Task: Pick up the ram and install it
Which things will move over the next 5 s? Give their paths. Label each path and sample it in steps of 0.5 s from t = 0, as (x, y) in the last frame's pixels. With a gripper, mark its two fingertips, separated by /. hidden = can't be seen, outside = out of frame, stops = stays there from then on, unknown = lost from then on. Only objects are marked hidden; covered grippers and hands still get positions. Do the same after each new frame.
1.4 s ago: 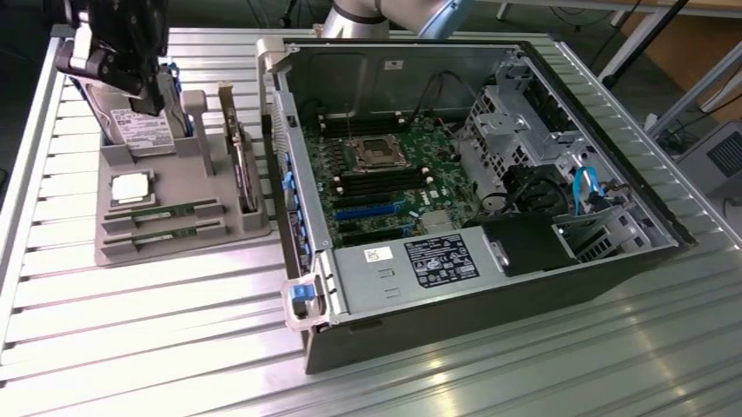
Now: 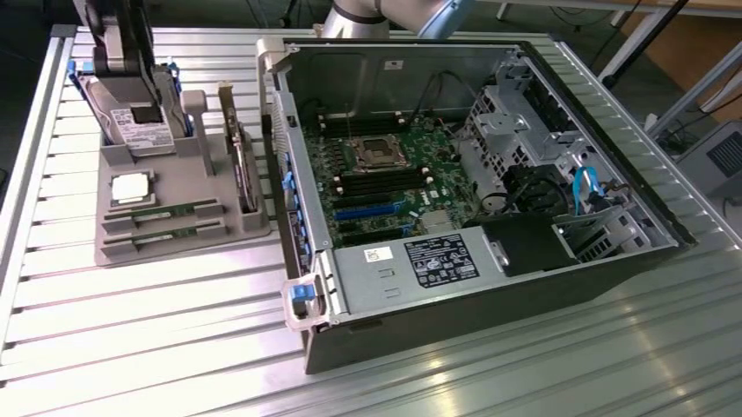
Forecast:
black robot gripper: (147, 118)/(146, 94) (152, 138)/(150, 114) (156, 158)/(154, 134) (160, 178)/(158, 154) (161, 191)/(158, 167) (160, 203)/(158, 178) (161, 212)/(158, 188) (162, 218)/(160, 195) (163, 224)/(161, 202) (164, 229)/(162, 209) (166, 235)/(163, 217)

